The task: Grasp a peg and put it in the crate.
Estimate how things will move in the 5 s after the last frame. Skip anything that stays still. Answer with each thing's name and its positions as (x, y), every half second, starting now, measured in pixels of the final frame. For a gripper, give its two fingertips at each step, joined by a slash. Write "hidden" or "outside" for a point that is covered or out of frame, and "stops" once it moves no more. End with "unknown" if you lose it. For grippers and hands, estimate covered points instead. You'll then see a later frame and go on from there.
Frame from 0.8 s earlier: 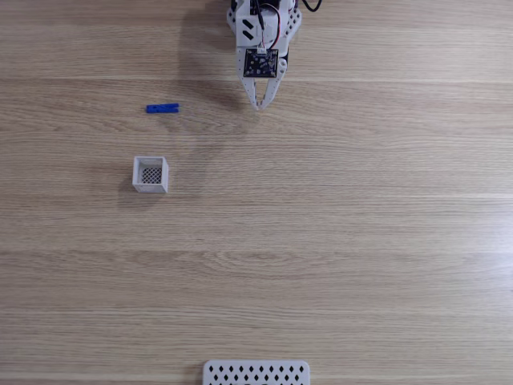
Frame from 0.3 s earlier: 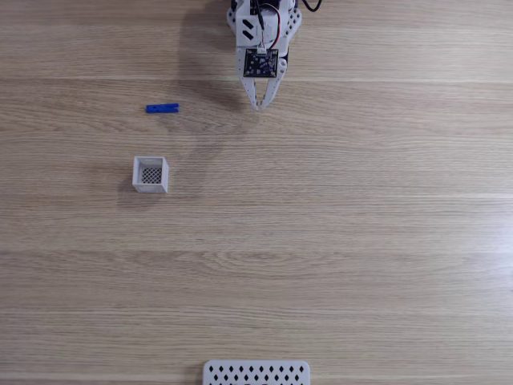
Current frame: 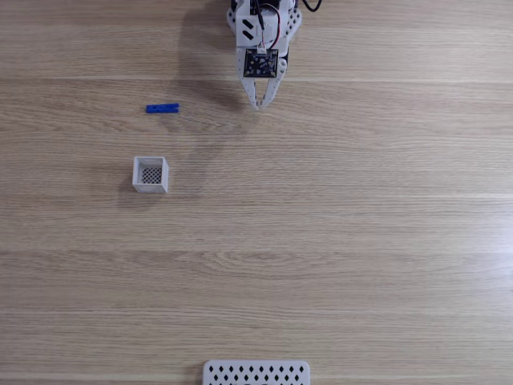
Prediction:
blue clothes peg: (163, 108) (163, 108) (163, 108) (163, 108) (163, 108) (163, 108) (140, 130) (117, 152) (120, 161) (135, 167) (147, 171)
gripper: (259, 105)/(259, 105) (259, 104)/(259, 104) (198, 94)/(198, 95) (167, 87)/(166, 102) (163, 100)/(162, 117) (163, 99)/(161, 115) (158, 97)/(158, 101) (110, 147)/(114, 150) (126, 166)/(130, 169) (127, 167)/(134, 172) (126, 168)/(141, 177)

